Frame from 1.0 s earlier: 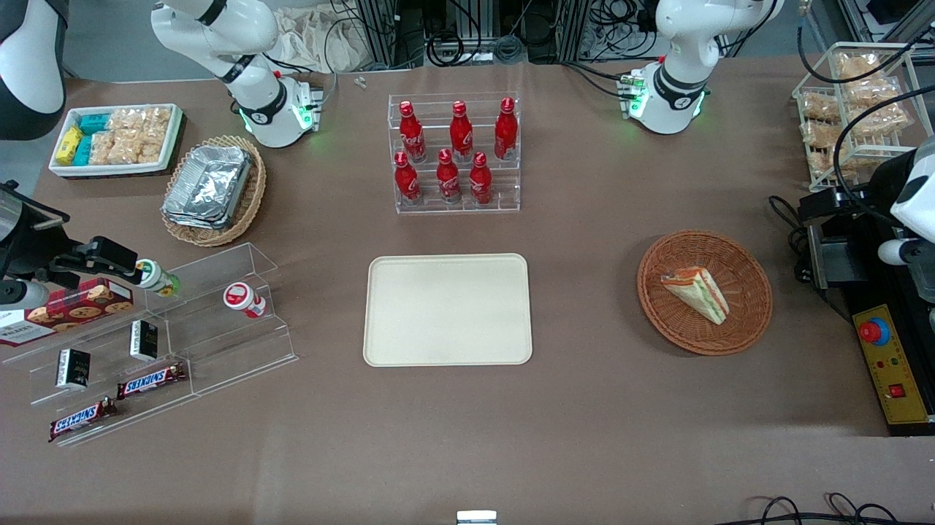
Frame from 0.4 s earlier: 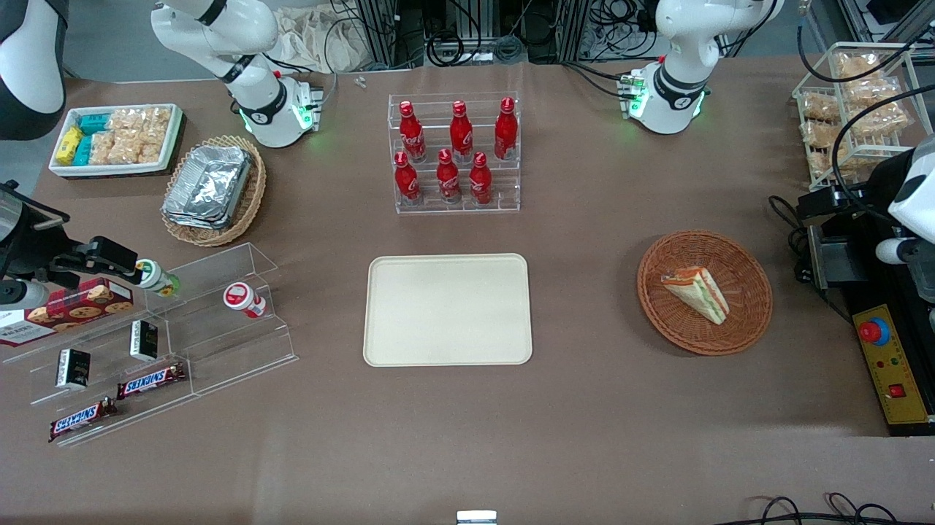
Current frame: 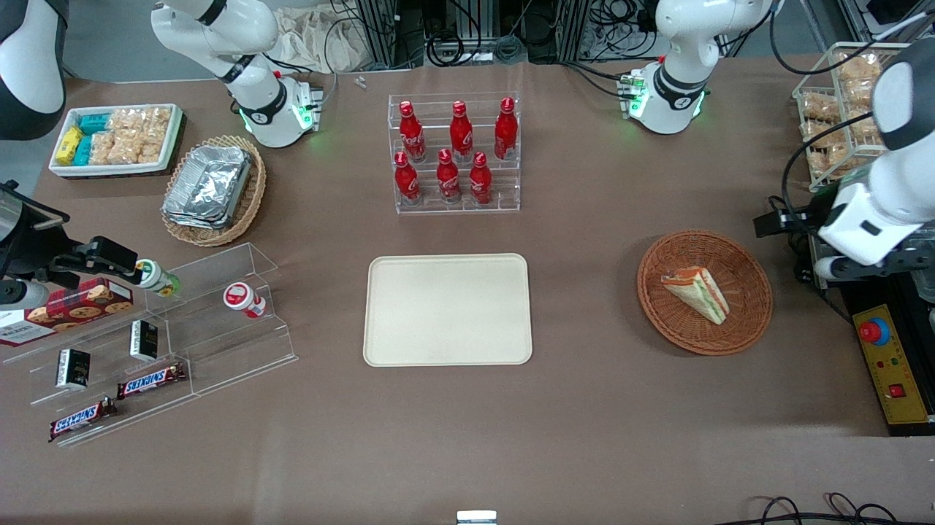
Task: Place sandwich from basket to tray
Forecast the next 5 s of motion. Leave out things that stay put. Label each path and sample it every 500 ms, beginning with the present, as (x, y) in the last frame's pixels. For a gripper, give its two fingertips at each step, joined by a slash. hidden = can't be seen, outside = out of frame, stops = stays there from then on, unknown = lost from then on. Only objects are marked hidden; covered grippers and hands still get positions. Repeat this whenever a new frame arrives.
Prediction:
triangular sandwich: (698, 293) (698, 293) (698, 293) (698, 293) (699, 293) (706, 288) (736, 268) (734, 245) (620, 238) (550, 255) (516, 284)
gripper: (758, 233)/(812, 226) (724, 259)/(768, 245) (701, 287)/(731, 261) (691, 290)/(717, 263) (692, 299)/(715, 272) (703, 290)/(710, 282) (738, 264)/(745, 258) (736, 239)/(744, 236) (616, 223)/(625, 223) (540, 238)/(548, 238) (510, 270)/(517, 270)

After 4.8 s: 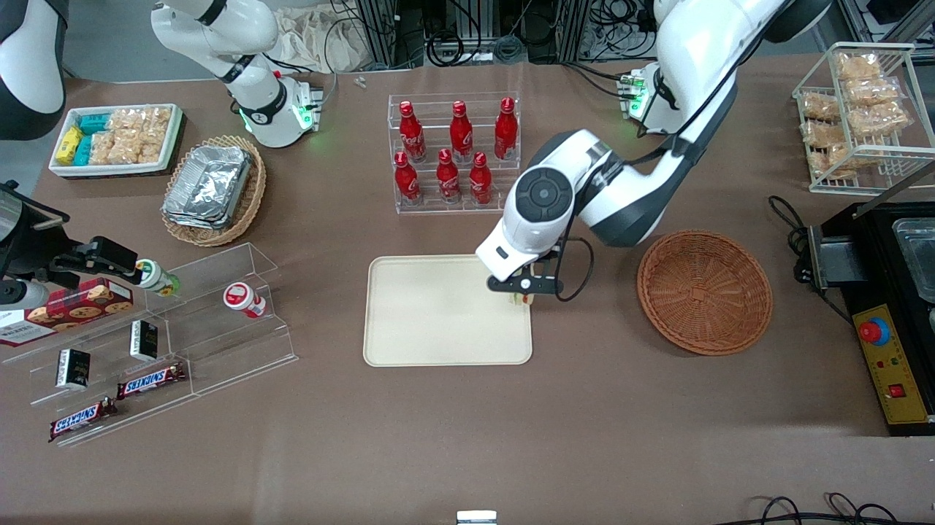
triangular sandwich: (519, 274) (511, 296) (509, 299) stops
gripper: (517, 259)/(524, 259) (507, 286)/(514, 286) (501, 292)/(507, 292) (496, 296)/(524, 292) (531, 278)/(575, 269) (618, 258)/(671, 255) (706, 238)/(764, 230) (754, 239)/(812, 225) (766, 240)/(825, 226) (784, 238)/(841, 226) (782, 241)/(839, 228)

